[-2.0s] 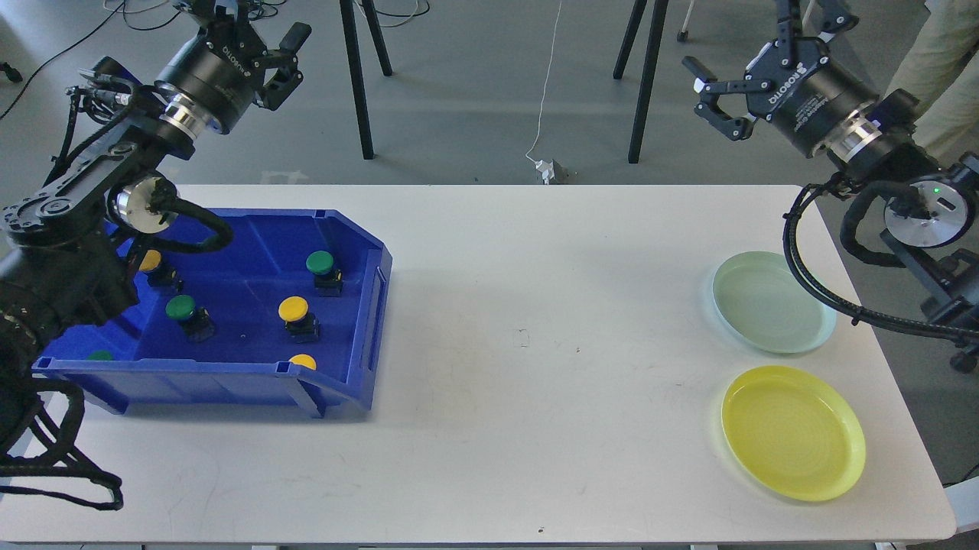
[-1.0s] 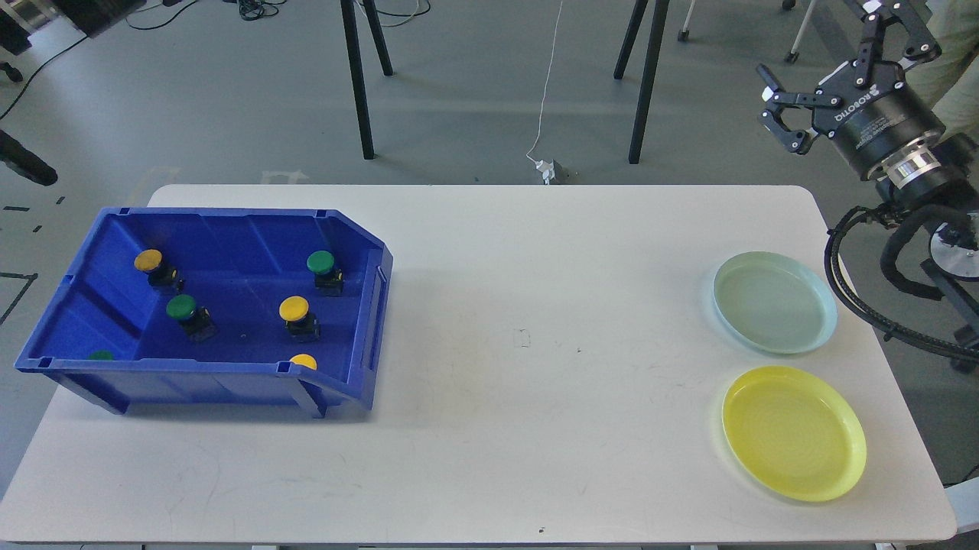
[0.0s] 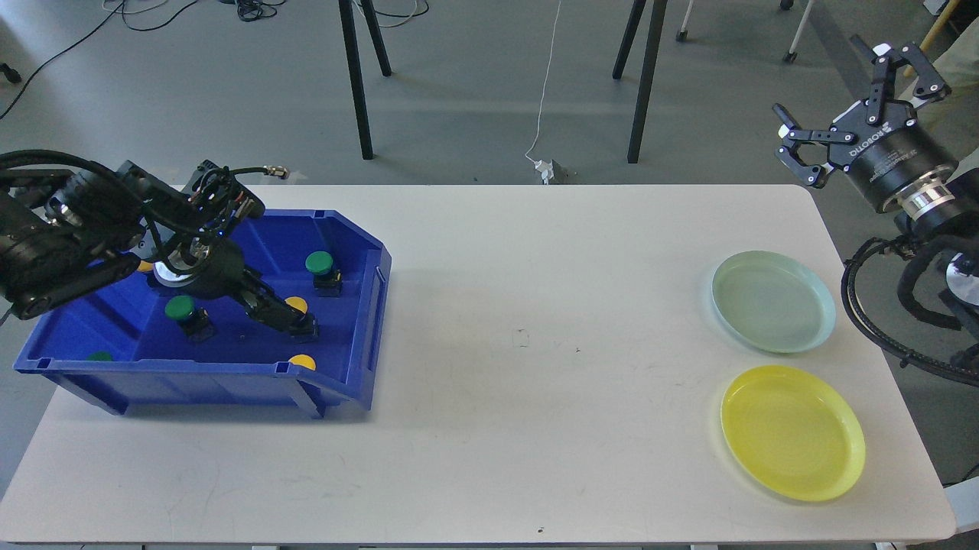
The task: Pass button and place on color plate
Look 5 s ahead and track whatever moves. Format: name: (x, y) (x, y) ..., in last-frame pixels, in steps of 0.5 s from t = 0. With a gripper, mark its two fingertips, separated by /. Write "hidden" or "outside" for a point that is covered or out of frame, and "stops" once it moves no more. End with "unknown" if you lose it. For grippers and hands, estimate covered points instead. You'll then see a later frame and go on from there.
yellow push button: (298, 319) (300, 319) (300, 319) (305, 314) (311, 307) (312, 306) (313, 306) (314, 307) (315, 306) (342, 229) (468, 108)
robot's left gripper: (288, 315)/(247, 280) (306, 325)/(266, 292) (291, 326)/(276, 315) (286, 321)/(282, 318) (311, 326)/(274, 299) (313, 326)/(272, 298) (314, 314)/(272, 288) (319, 306)/(285, 285) (302, 299)/(300, 298) (293, 254)/(291, 252) (467, 112)/(465, 114)
robot's right gripper: (852, 40)/(780, 102) (851, 54)/(780, 115) (854, 69)/(784, 129) (852, 83)/(784, 141) (852, 87)/(784, 145) (865, 95)/(796, 152) (869, 102)/(800, 158) (871, 111)/(803, 166) (871, 115)/(803, 169) (883, 104)/(811, 158) (773, 95)/(719, 172)

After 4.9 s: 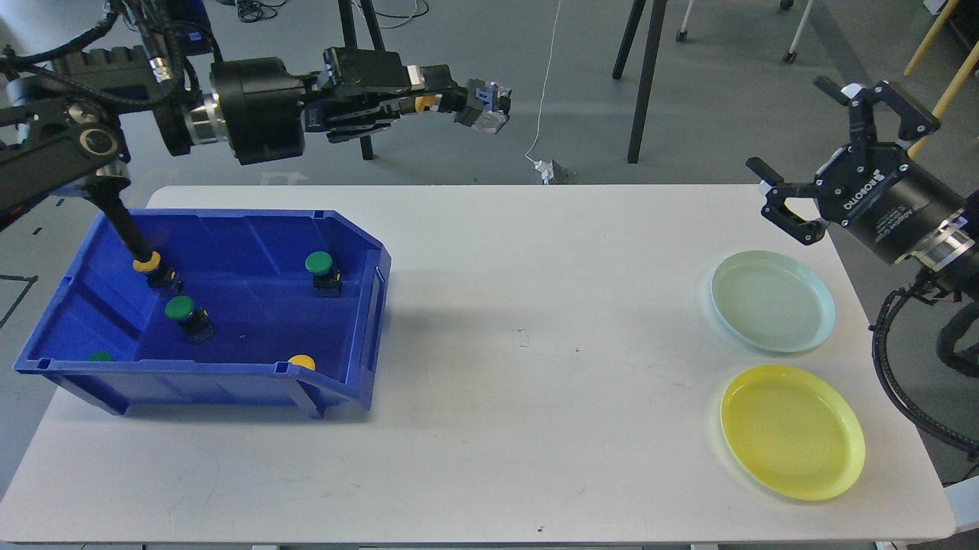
yellow push button: (463, 105) (489, 122) (515, 139) (513, 135) (508, 129) (540, 122) (747, 279) (840, 415) (838, 440) (816, 431) (811, 429)
robot's left gripper: (442, 97)/(440, 100) (500, 144)/(498, 147) (492, 136)/(491, 139) (489, 134)/(487, 138) (487, 130)/(484, 137) (480, 100)/(467, 149) (315, 61)/(291, 97) (242, 240)/(195, 203) (200, 314)/(155, 276) stops
robot's right gripper: (807, 84)/(747, 159) (644, 118)/(615, 196) (593, 101)/(561, 174) (555, 96)/(527, 161) (525, 125)/(525, 126) (542, 123)/(541, 124) (771, 267)/(771, 268) (861, 425)/(861, 425) (859, 441)/(860, 448) (854, 415)/(861, 479) (855, 421)/(862, 486)

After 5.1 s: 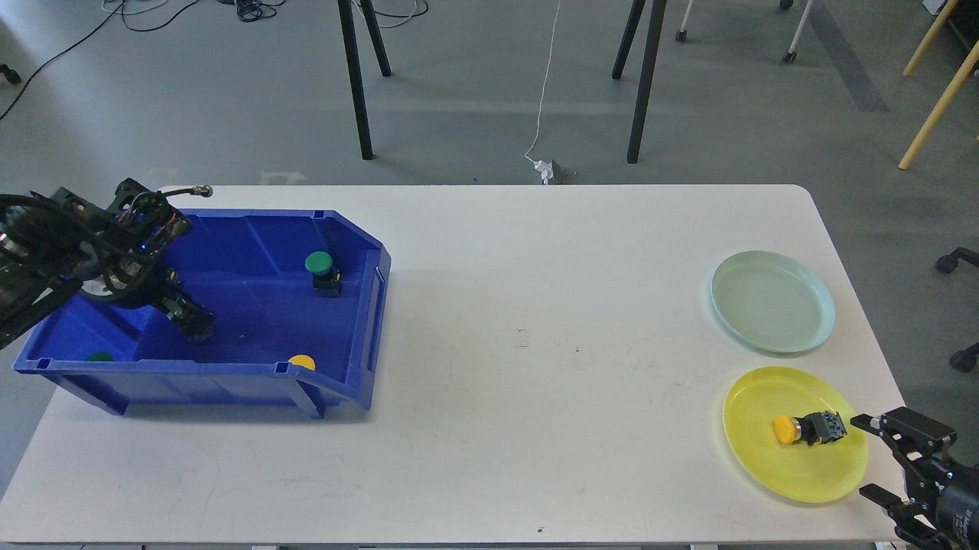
green push button: (190, 319) (190, 319) (192, 320) (211, 292) (413, 74) (500, 115) (509, 125) (509, 127) (509, 127) (530, 123) (597, 114)
robot's left gripper: (199, 316)/(152, 283) (190, 320)/(155, 295) (181, 315)/(166, 304) (192, 291)/(186, 286) (374, 81)/(369, 83) (471, 120)/(467, 126) (481, 130)/(477, 135) (481, 130)/(476, 136) (480, 130)/(476, 136) (489, 121)/(471, 145) (490, 116)/(467, 149)
robot's right gripper: (856, 422)/(863, 486) (857, 419)/(863, 483) (856, 420)/(862, 485) (856, 412)/(861, 476) (898, 217)/(858, 279) (659, 132)/(638, 198) (548, 82)/(529, 150) (510, 99)/(500, 149) (520, 103)/(513, 130) (519, 112)/(519, 113) (565, 110)/(565, 111)

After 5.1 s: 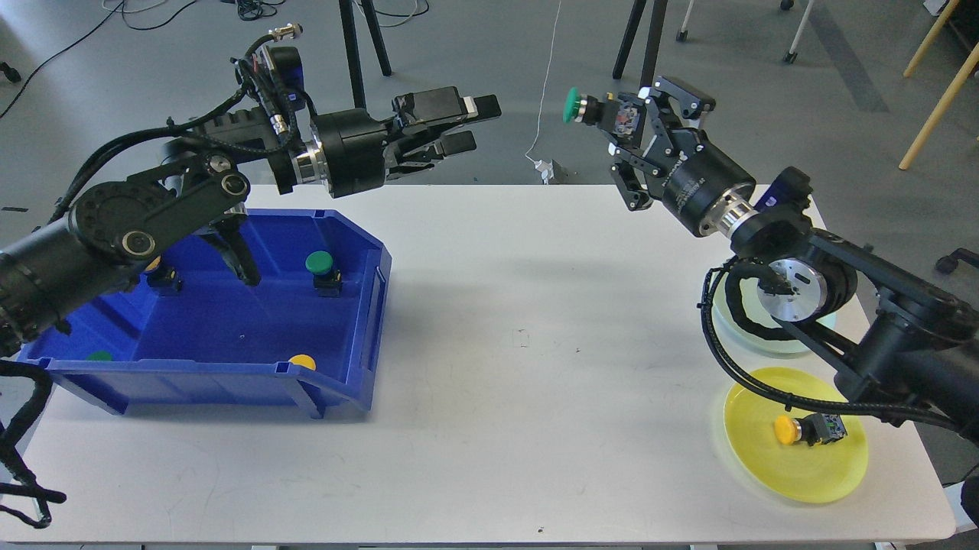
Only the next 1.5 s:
green push button: (604, 113) (779, 233) (793, 287) (806, 314)
robot's left gripper: (489, 115)/(467, 148) (487, 110)/(466, 146) (488, 110)/(467, 147) outside/(334, 62)
robot's right gripper: (590, 107)/(589, 108) (787, 237)/(786, 238) (827, 272)/(774, 308) (774, 171)/(721, 218)

